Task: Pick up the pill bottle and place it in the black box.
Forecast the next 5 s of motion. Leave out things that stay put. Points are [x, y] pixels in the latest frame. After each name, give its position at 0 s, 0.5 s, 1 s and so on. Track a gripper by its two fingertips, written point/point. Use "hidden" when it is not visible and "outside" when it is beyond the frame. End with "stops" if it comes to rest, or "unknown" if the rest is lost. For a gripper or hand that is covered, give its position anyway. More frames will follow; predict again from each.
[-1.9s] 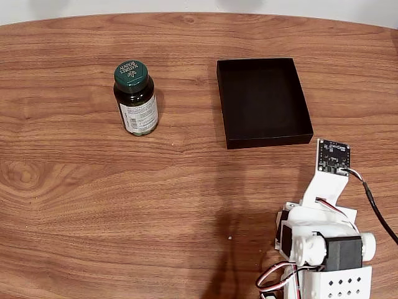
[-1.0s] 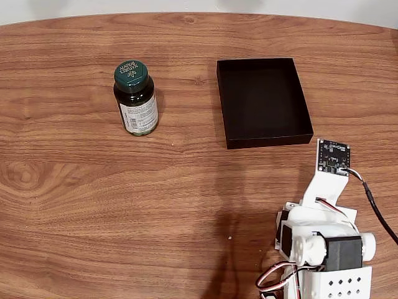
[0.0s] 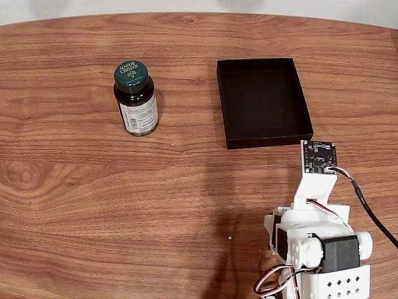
gripper: [298, 147]/[298, 156] [282, 141]/[282, 150] [265, 102]/[263, 114] [249, 52]/[244, 72] [222, 49]/[213, 72] [216, 55]/[206, 81] [208, 61]/[205, 88] [193, 47]/[188, 72] [169, 51]/[165, 73] [155, 48]/[150, 69] [149, 40]/[144, 59]

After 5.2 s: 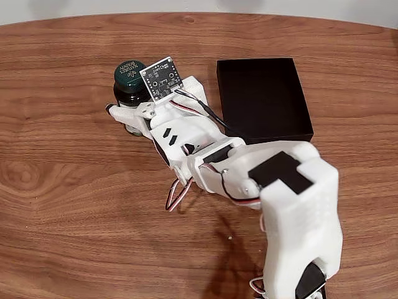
green-capped pill bottle: [136, 98] [133, 90] [135, 93] [156, 75] [202, 49] [234, 49] [265, 49] [269, 56] [268, 63] [267, 65] [259, 68]
gripper: [148, 40]/[144, 58] [143, 34]/[141, 48] [139, 39]/[138, 53] [168, 9]/[163, 24] outside outside/[279, 5] [304, 2]/[296, 12] [301, 21]/[293, 29] [301, 25]/[292, 32] [299, 28]/[291, 35] [289, 41]/[274, 54]

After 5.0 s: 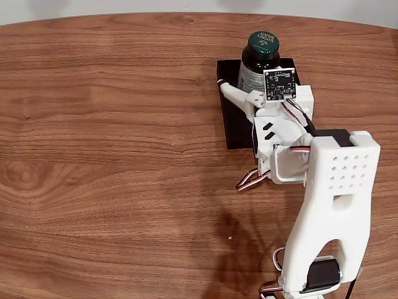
gripper: [289, 41]/[274, 54] [291, 44]/[274, 59] [297, 40]/[280, 58] [302, 39]/[287, 63] [309, 51]/[295, 76] [316, 60]/[305, 87] [324, 72]/[317, 99] [328, 109]/[330, 130] [311, 130]/[313, 136] [300, 143]/[300, 144] [301, 147]/[301, 147]

